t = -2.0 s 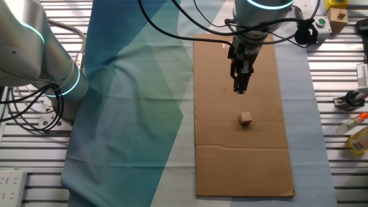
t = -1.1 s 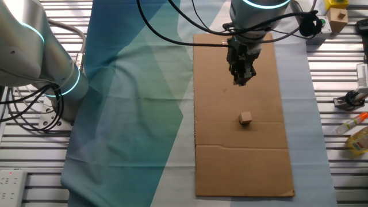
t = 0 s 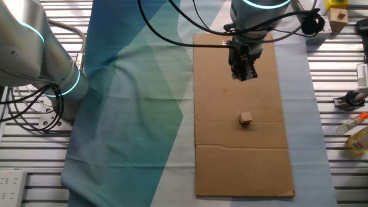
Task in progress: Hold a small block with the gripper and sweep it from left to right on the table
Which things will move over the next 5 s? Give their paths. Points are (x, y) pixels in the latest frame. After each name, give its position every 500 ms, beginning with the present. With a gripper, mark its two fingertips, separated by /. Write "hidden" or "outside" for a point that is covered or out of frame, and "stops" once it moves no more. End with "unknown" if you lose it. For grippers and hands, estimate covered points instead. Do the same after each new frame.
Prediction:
gripper: (236, 77)/(236, 77) (243, 81)/(243, 81) (242, 82)/(242, 82) (243, 81)/(243, 81) (244, 81)/(244, 81) (243, 81)/(243, 81) (243, 81)/(243, 81) (243, 82)/(243, 82) (243, 88)/(243, 88) (246, 99)/(246, 99) (246, 104)/(246, 104)

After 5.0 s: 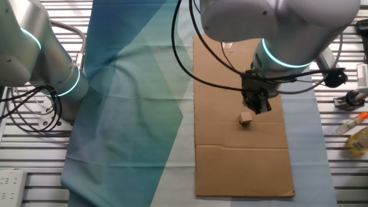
gripper: (246, 104)/(246, 104) (246, 105)/(247, 107) (245, 102)/(249, 113) (246, 105)/(249, 113) (246, 107)/(248, 113) (246, 105)/(249, 117) (247, 108)/(250, 120) stops

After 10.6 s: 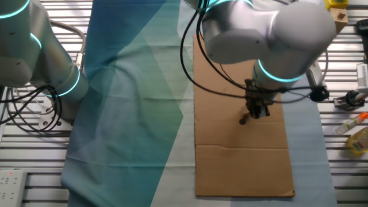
small wooden block: (248, 112) (245, 98) (241, 85) (238, 74) (237, 68) (235, 61) (234, 58) stops
gripper: (249, 105)/(251, 112) (245, 94)/(247, 101) (241, 81)/(243, 88) (241, 67)/(242, 74) (239, 56)/(239, 63) (237, 53)/(237, 59) (237, 52)/(237, 58) (237, 53)/(237, 59) stops

